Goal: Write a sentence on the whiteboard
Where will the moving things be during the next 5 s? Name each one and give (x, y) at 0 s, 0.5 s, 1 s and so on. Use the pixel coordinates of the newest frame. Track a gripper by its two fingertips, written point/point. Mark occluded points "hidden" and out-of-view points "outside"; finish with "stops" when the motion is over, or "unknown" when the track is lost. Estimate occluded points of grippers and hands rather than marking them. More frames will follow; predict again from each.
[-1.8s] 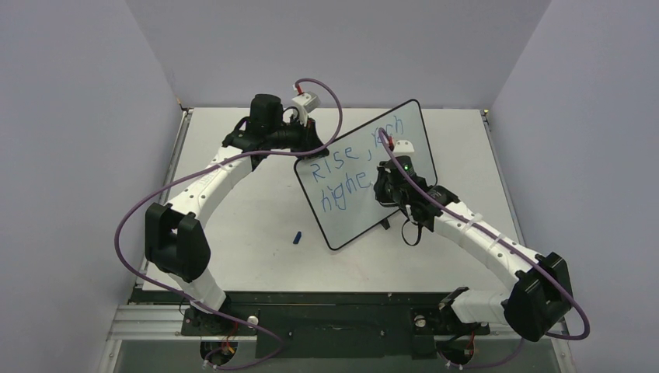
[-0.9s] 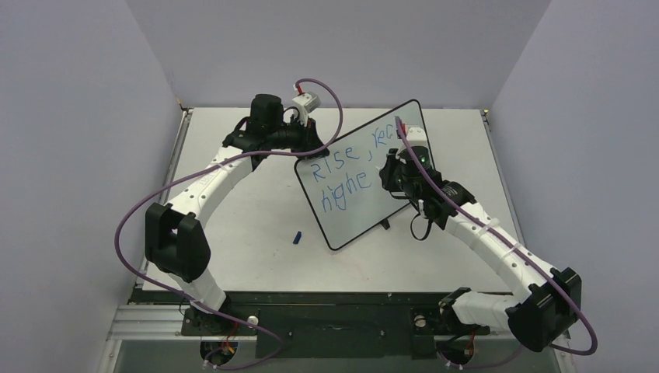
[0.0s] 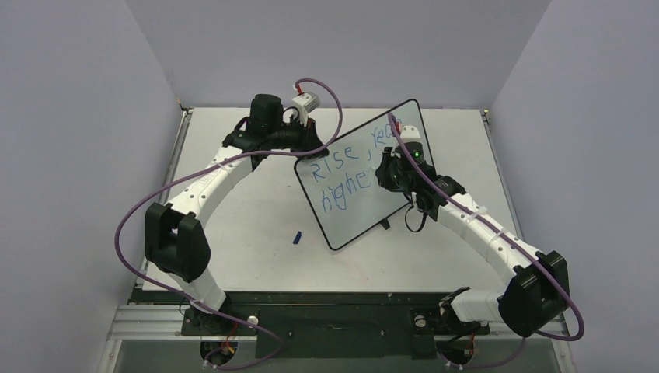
white marker pen: (387, 175) (390, 181) (392, 190) (391, 184) (389, 176) (397, 170) (405, 165) (412, 163) (418, 166) stops
robot's right gripper: (378, 172)/(381, 172) (380, 178)/(382, 178) (382, 188)/(385, 188) (381, 183)/(384, 183) (379, 173)/(382, 173) (383, 164)/(386, 164) (401, 154)/(404, 154) (404, 158)/(406, 158) (410, 161)/(413, 161) stops

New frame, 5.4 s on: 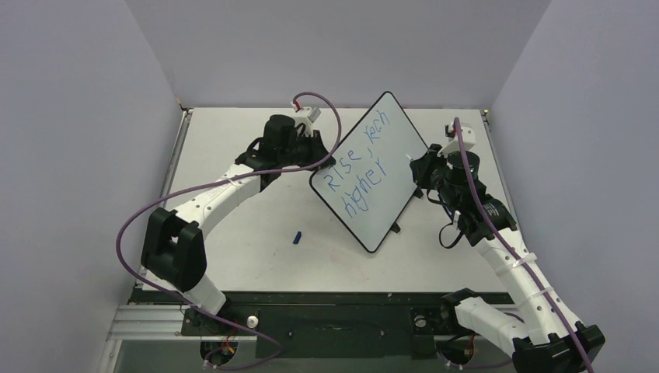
white marker pen: (421, 168) (421, 168) (421, 168) (420, 169) (418, 169) (416, 168) (416, 168) (416, 167) (404, 171) (389, 177) (373, 182)
blue marker cap: (298, 237) (298, 237) (298, 237) (298, 237) (298, 237) (298, 237) hidden hidden hidden hidden (284, 207)
robot's left gripper: (332, 162)/(335, 163) (332, 180)/(337, 181) (332, 182)/(342, 185) (316, 174)/(330, 178) (279, 190)/(296, 194) (278, 235)/(292, 238) (285, 242)/(299, 246) (290, 237)/(297, 239) (292, 236)/(295, 237) (287, 217)/(290, 217) (280, 210)/(283, 212)
robot's right gripper: (413, 163)/(416, 164) (413, 165)/(416, 165) (413, 165)/(416, 165) (412, 165)/(415, 165) (409, 165)/(412, 165) (408, 164)/(411, 164) (409, 164)/(412, 164) (409, 163)/(412, 164) (405, 164)/(407, 164) (391, 163)/(393, 163) (360, 180)/(362, 179)

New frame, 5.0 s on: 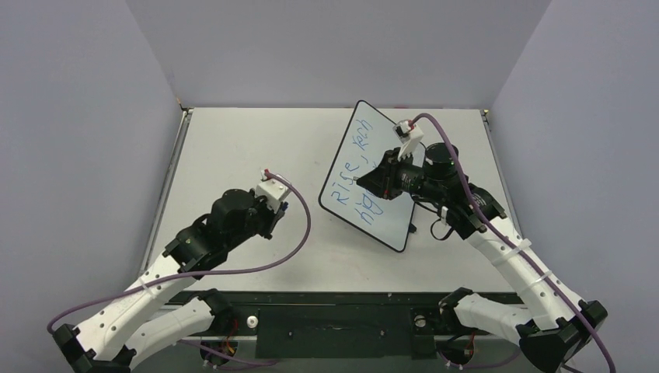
white marker pen: (372, 182) (356, 194) (341, 205) (326, 216) (325, 217) (325, 218) (325, 218) (325, 217) (324, 217) stops
blue marker cap: (284, 207) (289, 212) (293, 217) (298, 222) stops
robot's left gripper: (280, 209)/(283, 211) (289, 216)/(290, 220) (295, 223)/(296, 227) stops
robot's right gripper: (359, 180)/(361, 179) (333, 198)/(334, 196) (323, 211)/(325, 209) (322, 218)/(323, 216) (321, 221)/(322, 219) (320, 221)/(322, 219) (321, 220)/(323, 218) (322, 219)/(323, 217) (320, 219)/(322, 217) (318, 218)/(319, 217) (309, 221)/(311, 220)

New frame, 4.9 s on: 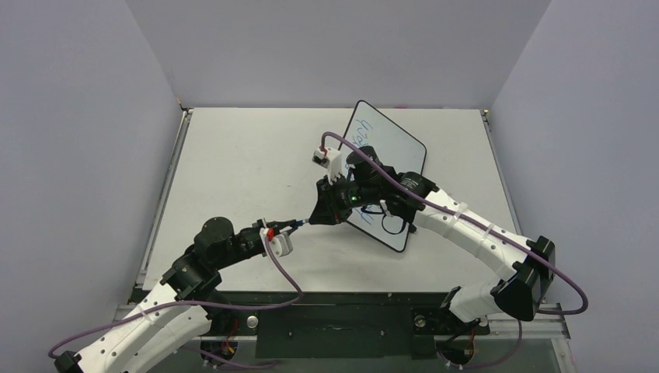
white marker pen: (319, 218) (320, 219) (321, 221) (321, 213) (318, 205) (293, 181) (287, 196) (293, 211) (305, 216) stops
blue marker cap: (299, 223) (300, 225) (302, 227) (302, 222) (299, 216) (284, 200) (285, 213) (293, 227) (306, 233) stops
robot's left gripper: (297, 222)/(298, 226) (298, 224)/(299, 227) (302, 226)/(303, 229) (303, 226)/(304, 229) (297, 215)/(299, 218) (282, 199)/(285, 201) (282, 215)/(285, 214) (287, 226)/(291, 225) (283, 223)/(294, 222) (257, 179)/(276, 179) (221, 167)/(244, 168)
robot's right gripper: (310, 221)/(311, 220) (309, 223)/(311, 221) (310, 225)/(312, 223) (310, 224)/(313, 221) (314, 183)/(335, 168) (349, 165)/(378, 154) (379, 166)/(412, 164) (388, 166)/(422, 165) (391, 165)/(425, 165) (400, 162)/(435, 162) (409, 174)/(443, 177)

